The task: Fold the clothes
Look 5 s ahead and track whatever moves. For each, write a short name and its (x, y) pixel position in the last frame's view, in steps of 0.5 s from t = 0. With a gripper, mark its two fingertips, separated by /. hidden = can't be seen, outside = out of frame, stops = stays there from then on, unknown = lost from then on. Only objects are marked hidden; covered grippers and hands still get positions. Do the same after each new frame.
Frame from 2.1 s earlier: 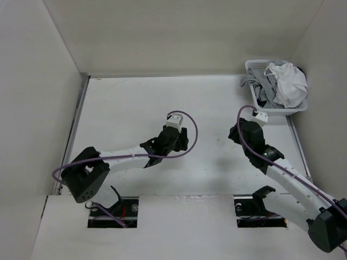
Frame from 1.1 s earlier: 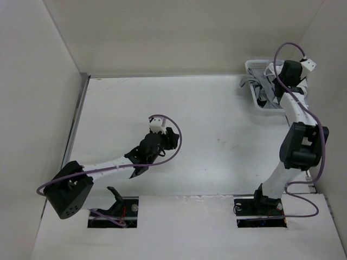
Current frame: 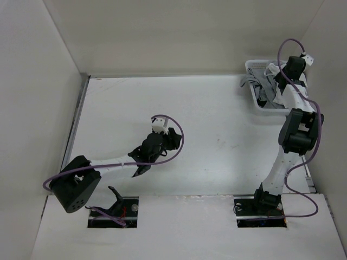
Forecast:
white tank top: (288, 84) (288, 84) (251, 84) (200, 128) (183, 145) (183, 145) (183, 145) (183, 142) (183, 121) (182, 96) (182, 120)
robot's left gripper: (173, 134)/(181, 135) (171, 133)/(179, 134) (161, 131)/(169, 130) (140, 126)/(147, 123) (156, 137)/(160, 136) (173, 140)/(180, 140) (174, 143)/(178, 143) (174, 136)/(175, 136) (166, 85)/(168, 85) (145, 113)/(147, 112) (138, 140)/(141, 138)
robot's right gripper: (281, 77)/(284, 79) (284, 79)/(284, 79) (264, 51)/(264, 51) (200, 85)/(200, 85) (205, 117)/(205, 117) (206, 154)/(212, 155) (206, 157)/(213, 159) (200, 156)/(200, 156) (206, 89)/(206, 89) (201, 116)/(201, 116) (209, 145)/(212, 145)

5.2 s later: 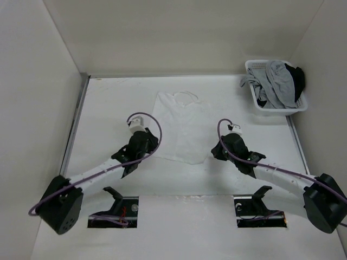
white tank top: (182, 129) (178, 131) (175, 143) (174, 150) (177, 149) (177, 149) (177, 149) (177, 149) (177, 149) (177, 149) (173, 149)
robot's left gripper: (153, 139)/(157, 138) (177, 109)/(180, 108) (181, 104)/(185, 104) (194, 123)/(198, 124) (202, 120)/(206, 121) (208, 122)/(212, 123) (207, 123)/(210, 124) (209, 122)/(213, 123) (210, 124)/(213, 124) (205, 124)/(206, 124) (191, 113)/(193, 113)
robot's right gripper: (212, 150)/(212, 150) (206, 153)/(206, 153) (182, 181)/(182, 181) (215, 140)/(215, 140) (226, 146)/(226, 147) (229, 143)/(230, 145) (228, 143)/(230, 145) (226, 144)/(228, 146) (226, 142)/(228, 143) (228, 140)/(230, 141) (221, 133)/(225, 135)

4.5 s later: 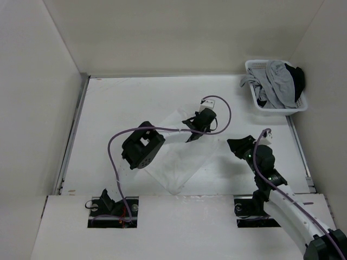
white tank top: (177, 149) (172, 149) (172, 150) (172, 150) (171, 150) (175, 132) (181, 126) (182, 148) (178, 133) (176, 118) (176, 118)
robot's left gripper: (205, 124)/(206, 124) (191, 113)/(192, 113) (155, 137)/(156, 137) (149, 142)/(151, 142) (150, 141)/(152, 141) (144, 98)/(146, 97) (119, 82)/(120, 82) (142, 98)/(144, 97) (145, 84)/(146, 84) (145, 108)/(149, 107) (138, 131)/(144, 128)
robot's right gripper: (228, 140)/(230, 141) (221, 132)/(225, 135) (203, 124)/(209, 126) (196, 119)/(202, 120) (197, 122)/(197, 122) (212, 90)/(212, 90) (244, 90)/(244, 90) (222, 94)/(222, 94) (208, 78)/(208, 78) (210, 94)/(210, 94) (209, 124)/(209, 124)

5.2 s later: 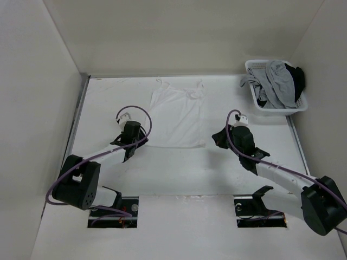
white tank top: (176, 118) (176, 118) (176, 118) (176, 119) (176, 120) (176, 121) (177, 122) (178, 128) (179, 131) (179, 111) (179, 115)
robot's left gripper: (140, 139)/(145, 136) (139, 142)/(143, 140) (141, 143)/(143, 142) (143, 145)/(144, 144) (141, 149)/(143, 149) (140, 151)/(145, 149) (144, 150)/(145, 150) (134, 115)/(135, 114) (136, 92)/(137, 92) (135, 69)/(136, 68) (142, 107)/(143, 106)
robot's right gripper: (212, 135)/(212, 135) (211, 141)/(214, 141) (207, 143)/(210, 145) (206, 144)/(206, 144) (210, 145)/(214, 146) (206, 146)/(209, 148) (208, 145)/(208, 145) (222, 124)/(222, 124) (222, 100)/(222, 100) (221, 62)/(221, 62) (219, 110)/(219, 110)

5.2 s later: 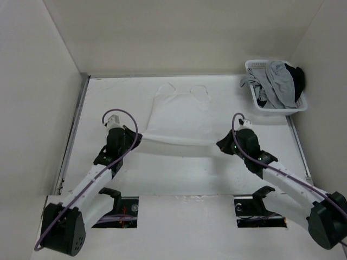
white tank top: (179, 118) (178, 121) (176, 125) (176, 125) (177, 124) (177, 124) (177, 124) (176, 131) (177, 155) (180, 153) (182, 139)
robot's left gripper: (140, 135)/(141, 134) (137, 150)/(138, 149) (141, 111)/(142, 110) (140, 108)/(143, 105) (137, 138)/(141, 134) (140, 139)/(143, 135) (142, 135)/(143, 134) (140, 131)/(141, 130) (130, 126)/(131, 126) (140, 128)/(141, 127) (146, 114)/(147, 113)
robot's right gripper: (217, 142)/(217, 142) (210, 164)/(210, 164) (212, 112)/(212, 112) (208, 105)/(210, 107) (211, 135)/(211, 135) (208, 139)/(212, 141) (206, 142)/(207, 142) (208, 138)/(208, 138) (222, 145)/(222, 145) (217, 130)/(217, 130) (217, 117)/(217, 117)

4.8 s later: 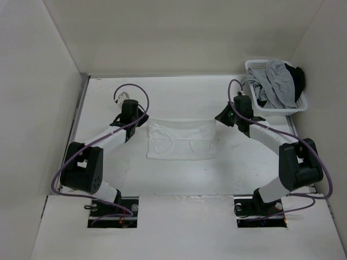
robot's left gripper: (146, 115)/(147, 115) (144, 125)/(145, 124) (143, 141)/(144, 140) (141, 142)/(143, 140) (160, 137)/(162, 136) (163, 137)/(166, 136) (156, 132)/(159, 131) (149, 133)/(152, 131) (174, 144)/(177, 143) (170, 147)/(172, 146) (144, 138)/(152, 135)
robot's right gripper: (216, 118)/(216, 118) (217, 132)/(217, 132) (217, 147)/(217, 147) (217, 148)/(221, 150) (212, 145)/(213, 145) (224, 136)/(224, 136) (195, 137)/(195, 137) (167, 146)/(173, 144) (183, 136)/(183, 136) (175, 136)/(175, 136) (201, 114)/(206, 115)

